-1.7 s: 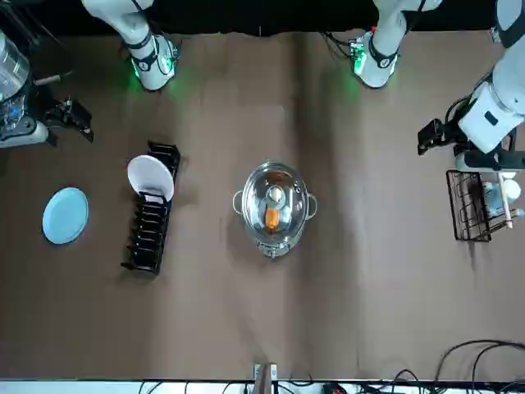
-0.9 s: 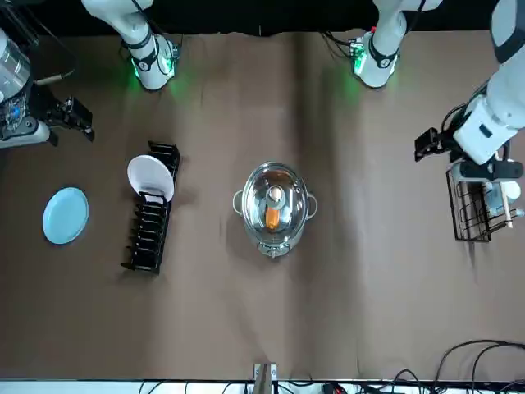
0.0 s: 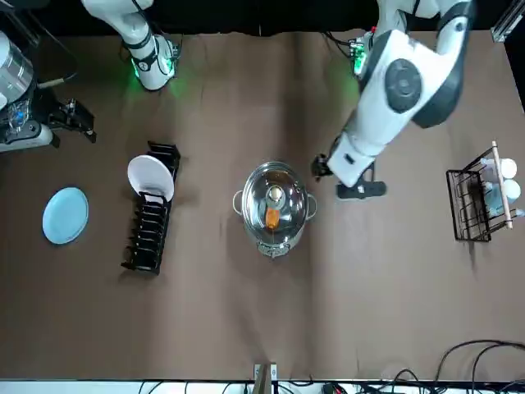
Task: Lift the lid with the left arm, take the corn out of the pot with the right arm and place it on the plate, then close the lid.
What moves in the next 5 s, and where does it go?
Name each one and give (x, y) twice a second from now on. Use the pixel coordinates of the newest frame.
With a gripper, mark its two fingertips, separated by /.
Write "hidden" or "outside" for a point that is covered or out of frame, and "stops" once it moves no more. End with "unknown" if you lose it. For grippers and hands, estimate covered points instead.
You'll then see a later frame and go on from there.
glass pot lid: (276, 199) (276, 199) (276, 199) (276, 199) (276, 199) (276, 199) (276, 199) (275, 199) (275, 198) (275, 197) (319, 204)
left gripper: (94, 142)/(92, 134) (95, 142)/(93, 134) (96, 141)/(94, 133) (98, 141)/(95, 133) (99, 140)/(96, 133) (100, 140)/(97, 133) (102, 139)/(100, 132) (104, 139)/(102, 131) (105, 140)/(103, 131) (104, 138)/(102, 131) (156, 154)/(153, 146)
right gripper: (316, 180)/(318, 172) (288, 187)/(294, 181) (280, 191)/(288, 185) (273, 193)/(283, 189) (270, 195)/(281, 192) (269, 195)/(280, 193) (271, 195)/(280, 194) (271, 195)/(279, 193) (271, 194)/(279, 192) (271, 193)/(279, 191) (315, 202)/(321, 198)

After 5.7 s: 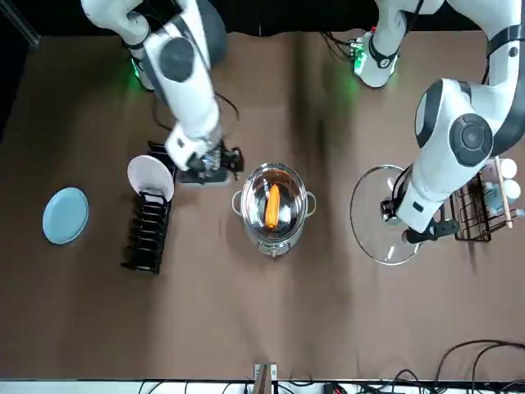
glass pot lid: (389, 215) (402, 216) (405, 215) (406, 214) (409, 214) (409, 214) (404, 215) (402, 215) stops
orange corn cob: (272, 207) (272, 207) (272, 207) (273, 207) (274, 207) (273, 207) (272, 201) (251, 201) (195, 211) (116, 228) (67, 236)
left gripper: (237, 178)/(235, 170) (272, 204)/(262, 203) (281, 206)/(266, 206) (280, 206)/(267, 207) (280, 206)/(268, 207) (279, 205)/(267, 206) (278, 199)/(266, 200) (258, 197)/(246, 198) (204, 204)/(193, 207) (127, 222)/(118, 224) (79, 230)/(72, 231)
right gripper: (385, 217)/(388, 209) (399, 217)/(402, 209) (402, 217)/(405, 209) (402, 216)/(406, 208) (406, 215)/(409, 207) (405, 215)/(409, 207) (401, 216)/(404, 208) (398, 217)/(402, 209) stops

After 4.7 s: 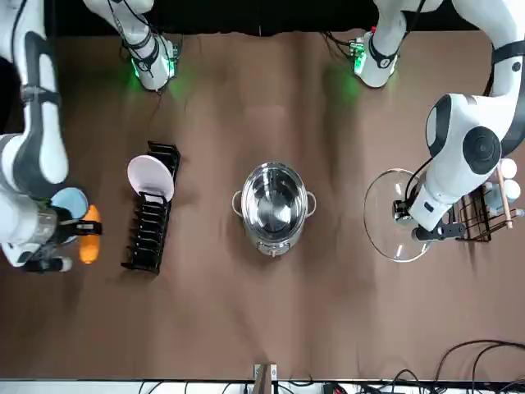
glass pot lid: (399, 215) (397, 215) (397, 215) (397, 215) (397, 215) (397, 215) (394, 215) (365, 201) (324, 190) (297, 192) (278, 201)
orange corn cob: (90, 234) (58, 237) (53, 235) (56, 230) (59, 225) (62, 220) stops
left gripper: (101, 228)/(94, 229) (69, 231)/(63, 231) (64, 229)/(58, 230) (67, 226)/(61, 226) (71, 221)/(64, 221) (75, 218)/(66, 217) (71, 221)/(63, 218) (58, 213)/(54, 208) (68, 182)/(64, 175) (75, 161)/(72, 154) (78, 153)/(75, 145)
right gripper: (396, 217)/(399, 209) (394, 217)/(397, 209) (394, 217)/(397, 209) (394, 217)/(397, 209) (394, 217)/(397, 209) (394, 217)/(397, 208) (390, 216)/(394, 208) (361, 200)/(365, 193) (320, 189)/(326, 183) (293, 190)/(300, 185) (274, 198)/(282, 195)

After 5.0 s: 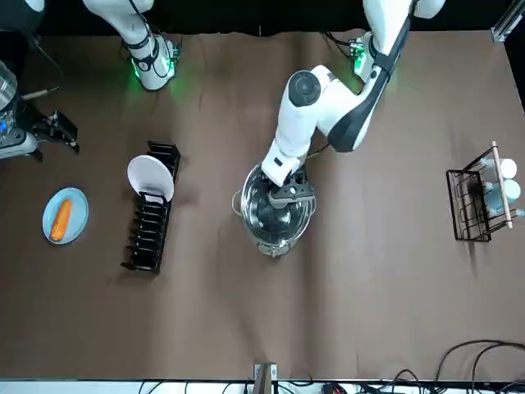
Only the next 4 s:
left gripper: (78, 153)/(75, 145) (73, 144)/(71, 136) (71, 141)/(69, 133) (71, 141)/(69, 134) (71, 142)/(69, 135) (62, 143)/(60, 135) (62, 143)/(60, 135) (66, 142)/(64, 135) (82, 140)/(79, 132)
right gripper: (274, 198)/(282, 195) (269, 196)/(277, 193) (269, 196)/(277, 193) (270, 196)/(278, 193) (270, 196)/(278, 193) (268, 196)/(280, 192) (270, 198)/(282, 192) (317, 198)/(321, 190) (386, 164)/(388, 156)

